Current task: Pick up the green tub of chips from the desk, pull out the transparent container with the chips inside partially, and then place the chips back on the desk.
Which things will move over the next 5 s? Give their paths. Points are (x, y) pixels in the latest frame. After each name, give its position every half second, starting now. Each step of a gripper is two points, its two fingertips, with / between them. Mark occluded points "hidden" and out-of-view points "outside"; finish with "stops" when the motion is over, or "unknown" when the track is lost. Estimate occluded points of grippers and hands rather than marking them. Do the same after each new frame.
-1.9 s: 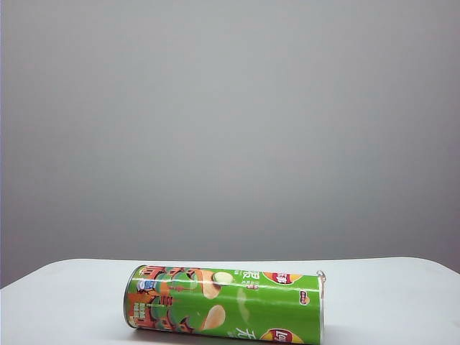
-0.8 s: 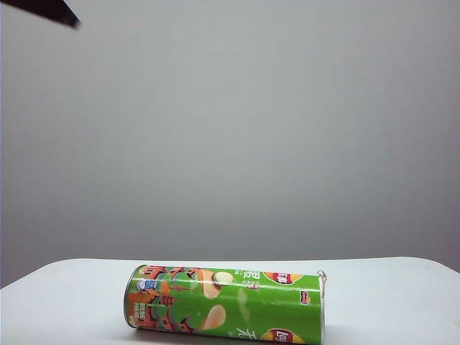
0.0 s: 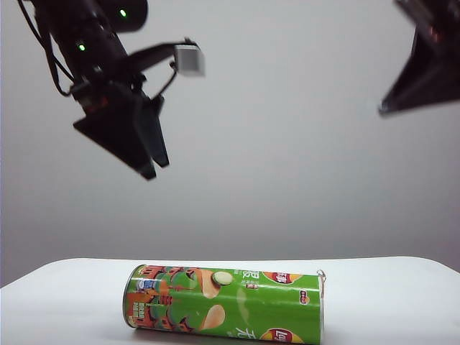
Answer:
green tub of chips: (224, 304) (224, 304) (225, 303) (226, 302) (225, 303) (232, 297) (235, 257) (242, 176) (254, 120) (257, 121) (262, 119)
robot's left gripper: (165, 160)/(151, 171) (180, 231)/(165, 252) (179, 282)/(165, 313) (191, 288)/(179, 322) (187, 301)/(175, 336) (186, 304)/(178, 329) (184, 284)/(177, 307) (193, 183)/(188, 199) (199, 160)/(192, 172) (207, 157)/(201, 169) (211, 157)/(205, 169)
robot's right gripper: (383, 113)/(383, 113) (360, 133)/(369, 145) (362, 136)/(371, 148) (390, 172)/(401, 181) (390, 171)/(401, 181) (388, 170)/(399, 179) (390, 171)/(402, 179) (383, 108)/(392, 122) (378, 66)/(383, 84) (353, 59)/(358, 78) (351, 69)/(356, 87)

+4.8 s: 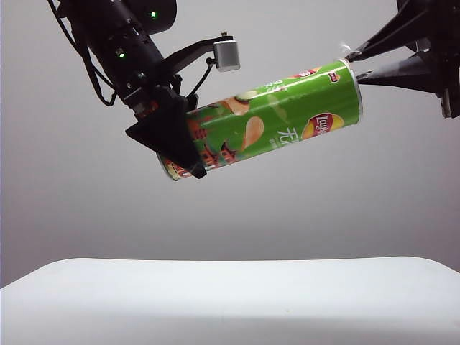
green tub of chips: (261, 119) (264, 118) (270, 112) (274, 109) (273, 110) (273, 114) (257, 124) (252, 128) (219, 143) (188, 165) (190, 219)
transparent container with chips: hidden hidden hidden hidden hidden hidden (293, 116) (295, 118) (264, 136) (227, 160) (231, 214)
robot's left gripper: (210, 157)/(204, 169) (211, 157)/(205, 169) (219, 152)/(213, 162) (223, 150)/(217, 160) (222, 152)/(216, 162) (217, 155)/(211, 165) (206, 162)/(200, 172) (203, 164)/(197, 173) (167, 170)/(161, 182) (144, 176)/(141, 186) (141, 242)/(137, 250)
robot's right gripper: (348, 63)/(353, 82) (350, 69)/(355, 87) (345, 69)/(350, 88) (341, 68)/(346, 87) (344, 77)/(344, 79) (350, 81)/(350, 82) (378, 84)/(379, 85) (381, 85)/(381, 86) (375, 53)/(387, 97) (377, 75)/(402, 103) (398, 49)/(429, 74)

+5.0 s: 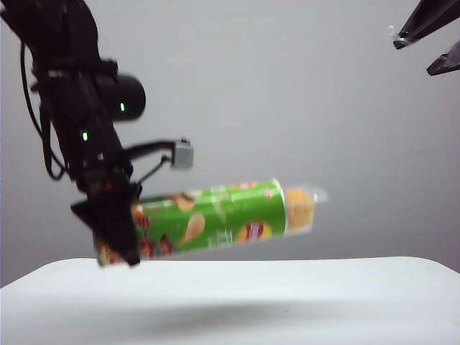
green tub of chips: (190, 222) (193, 276) (197, 291) (199, 292) stops
transparent container with chips: (231, 217) (233, 270) (237, 284) (238, 287) (241, 291) stops
robot's left gripper: (141, 246)/(137, 255) (139, 314)/(135, 328) (147, 316)/(146, 332) (142, 311)/(146, 328) (107, 207)/(110, 223) (34, 95)/(56, 108) outside outside outside outside outside
robot's right gripper: (399, 48)/(430, 74) (415, 62)/(449, 91) (417, 64)/(450, 92) (417, 66)/(450, 93) (419, 69)/(452, 94) (449, 70)/(456, 74) outside outside outside outside outside

